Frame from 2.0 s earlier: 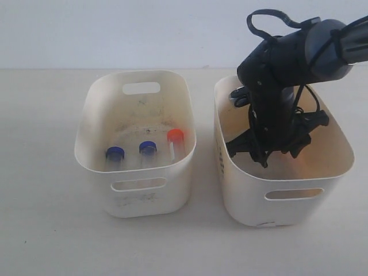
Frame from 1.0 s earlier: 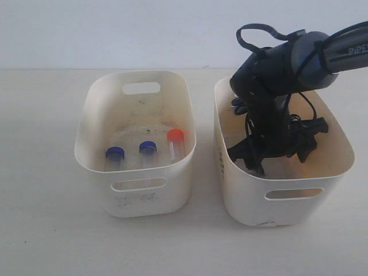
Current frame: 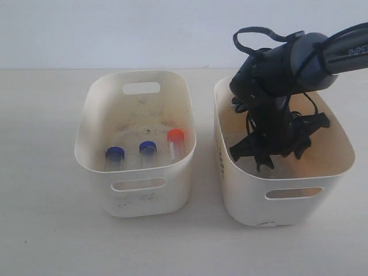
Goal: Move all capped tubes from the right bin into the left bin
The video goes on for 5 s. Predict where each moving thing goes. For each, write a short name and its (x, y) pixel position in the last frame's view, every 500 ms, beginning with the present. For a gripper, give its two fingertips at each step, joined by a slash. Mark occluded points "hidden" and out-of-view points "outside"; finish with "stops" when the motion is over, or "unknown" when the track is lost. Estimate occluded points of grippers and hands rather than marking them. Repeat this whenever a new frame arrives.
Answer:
orange-capped clear tube: (290, 160) (290, 160) (290, 160) (290, 160) (290, 160) (286, 158) (291, 161) (297, 159) (297, 159) (300, 160) (301, 161)
cream bin with checkered print: (281, 153) (281, 153) (281, 153) (281, 153) (279, 153) (282, 152) (286, 152) (289, 152) stops
robot's right gripper: (273, 164)/(298, 155) (277, 166)/(308, 153) (276, 172)/(307, 159) (269, 174)/(298, 161) (246, 169)/(275, 159) (271, 152)/(292, 143) (278, 165)/(308, 151) (282, 165)/(313, 151) (282, 165)/(312, 152) (286, 168)/(310, 157) (292, 166)/(307, 158)

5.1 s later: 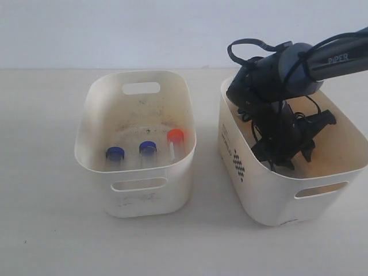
orange-capped clear tube: (301, 161) (298, 160) hidden hidden (241, 165) (254, 168) (259, 166) (259, 164) (255, 161) (260, 163) (260, 163)
cream bin with checkered print: (291, 151) (290, 152) (289, 152) (286, 147) (278, 135) (277, 134) (277, 134) (277, 135) (277, 136) (271, 137) (271, 137)
robot's right gripper: (292, 166)/(307, 158) (287, 152)/(303, 145) (273, 137)/(290, 133) (243, 143)/(267, 136) (244, 165)/(279, 148) (249, 171)/(283, 154) (255, 167)/(268, 160) (256, 165)/(263, 162) (258, 161)/(258, 161) (238, 163)/(269, 153) (241, 166)/(264, 158)

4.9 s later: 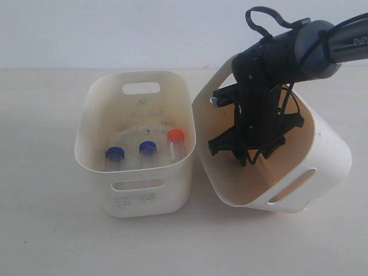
orange-capped clear tube: (260, 163) (259, 164) (257, 142) (265, 135) (274, 106) (249, 64) (205, 34) (180, 75) (155, 116) (140, 141) (140, 141)
cream bin with checkered print: (271, 137) (271, 136) (295, 141) (295, 145) stops
blue-capped clear tube: (148, 158) (148, 158) (148, 158) (148, 158) (148, 158) (148, 158) (148, 158) (143, 159) (137, 160) (134, 160) (134, 160)
robot's right gripper: (241, 165)/(264, 157) (244, 168)/(260, 162) (237, 146)/(254, 142) (246, 131)/(264, 126) (270, 93)/(290, 88) (280, 33)/(304, 32) (185, 26)/(208, 31) (136, 95)/(158, 96) (128, 93)/(162, 94) (175, 44)/(176, 44) (228, 132)/(228, 132)

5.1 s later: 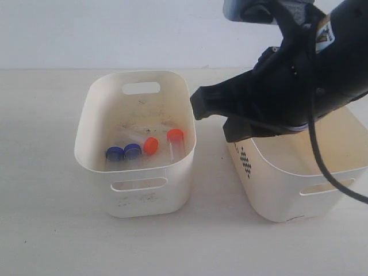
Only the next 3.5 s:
robot's right gripper: (228, 133)/(229, 133) (215, 120)/(216, 119) (315, 107)/(316, 107) outside outside outside stops

